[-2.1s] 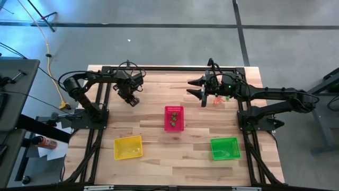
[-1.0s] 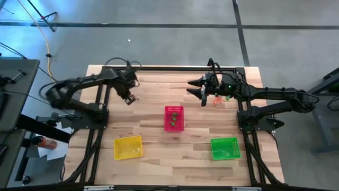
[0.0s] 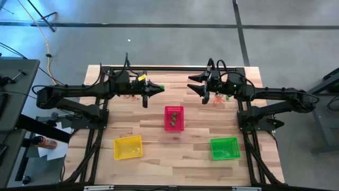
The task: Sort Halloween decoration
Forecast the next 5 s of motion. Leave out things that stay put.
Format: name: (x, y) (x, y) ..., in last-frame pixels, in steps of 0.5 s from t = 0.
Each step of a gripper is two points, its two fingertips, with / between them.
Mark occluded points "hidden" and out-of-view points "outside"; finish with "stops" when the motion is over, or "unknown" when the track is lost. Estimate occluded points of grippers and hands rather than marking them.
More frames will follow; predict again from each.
small green Halloween trinket: (163, 87) (169, 93) (176, 105) (177, 116) (177, 118) stops
robot's left gripper: (164, 88)/(164, 88) (168, 93)/(168, 93) (175, 109)/(175, 109) (174, 118)/(174, 118) (175, 117)/(175, 119) (170, 106)/(171, 112) (163, 81)/(164, 85) (156, 88)/(156, 88) stops
robot's right gripper: (188, 85)/(188, 78) (188, 85)/(188, 78) (188, 84)/(189, 77) (188, 83)/(189, 76) (188, 83)/(189, 76) (189, 81)/(190, 74) (189, 80)/(191, 73) (189, 80)/(190, 73) (189, 80)/(190, 74) (188, 82)/(189, 76) (199, 82)/(205, 79)

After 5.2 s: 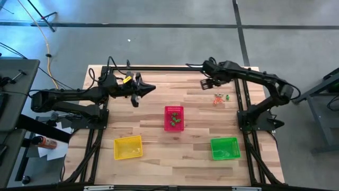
small green Halloween trinket: (228, 98) (228, 98) hidden hidden hidden hidden (205, 74) (186, 90) (185, 90) (182, 95) (175, 110)
robot's right gripper: (212, 85)/(218, 84) (224, 91)/(231, 93) (227, 96)/(232, 99) (227, 98)/(231, 100) (229, 97)/(229, 97) (217, 75)/(217, 75) (206, 76)/(206, 76) (185, 90)/(185, 90) (185, 90)/(185, 90) (183, 93)/(183, 93) (174, 111)/(174, 111)

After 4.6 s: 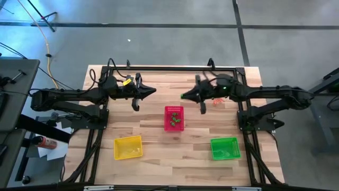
small green Halloween trinket: (182, 95) (173, 113) (174, 118) hidden (173, 118) stops
robot's right gripper: (181, 97)/(181, 97) (174, 113)/(173, 113) (175, 119)/(175, 118) (175, 121)/(174, 116) (178, 107)/(178, 100) (192, 92)/(193, 85) (217, 94)/(224, 92) (213, 103)/(219, 104) (212, 102)/(218, 103) stops

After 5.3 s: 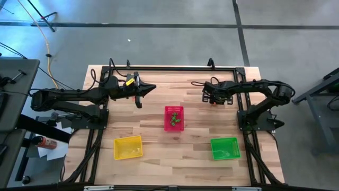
small orange pumpkin trinket: (215, 103) hidden (195, 84) (189, 82) (188, 91) hidden hidden (226, 154) stops
robot's right gripper: (213, 102)/(216, 102) (212, 99)/(215, 99) (194, 85)/(196, 84) (189, 84)/(189, 82) (188, 94)/(188, 93) (214, 143)/(215, 142) (228, 151)/(231, 150) (225, 152)/(231, 150) (205, 131)/(206, 129) (189, 99)/(190, 93) (183, 97)/(184, 90)

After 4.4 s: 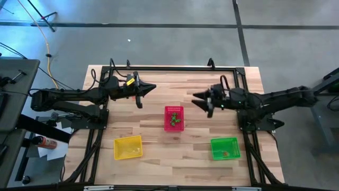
robot's left gripper: (156, 86)/(156, 86) (157, 88)/(157, 88) (156, 88)/(157, 90) (137, 85)/(141, 91) (136, 96)/(136, 103) (133, 97)/(130, 103) (138, 93)/(135, 99) (137, 92)/(135, 98) (135, 95)/(133, 101) (134, 97)/(133, 100) (134, 96)/(134, 98)
robot's right gripper: (192, 100)/(193, 95) (183, 98)/(184, 91) (181, 91)/(182, 84) (181, 91)/(183, 84) (181, 92)/(183, 85) (182, 90)/(185, 84) stops

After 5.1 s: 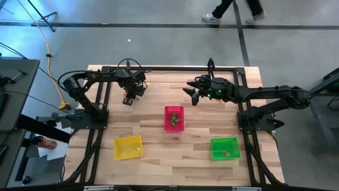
small orange pumpkin trinket: hidden hidden (154, 75) (161, 78) (170, 83) (176, 86) (176, 85) (175, 85) (175, 84) (178, 87) (188, 104)
robot's left gripper: (134, 95)/(134, 97) (137, 87)/(136, 89) (151, 75)/(151, 78) (168, 78)/(168, 81) (176, 82)/(175, 85) (177, 83)/(177, 86) (177, 82)/(177, 85) (177, 82)/(177, 85) (177, 81)/(177, 88) (164, 71)/(165, 80) (154, 65)/(156, 73)
robot's right gripper: (183, 89)/(187, 83) (183, 89)/(187, 83) (183, 88)/(186, 83) (181, 84)/(183, 83) (178, 82)/(178, 82) (174, 82)/(173, 83) (174, 83)/(173, 84) (174, 83)/(174, 84) (174, 83)/(174, 83) (177, 82)/(176, 82) (192, 117)/(191, 116)

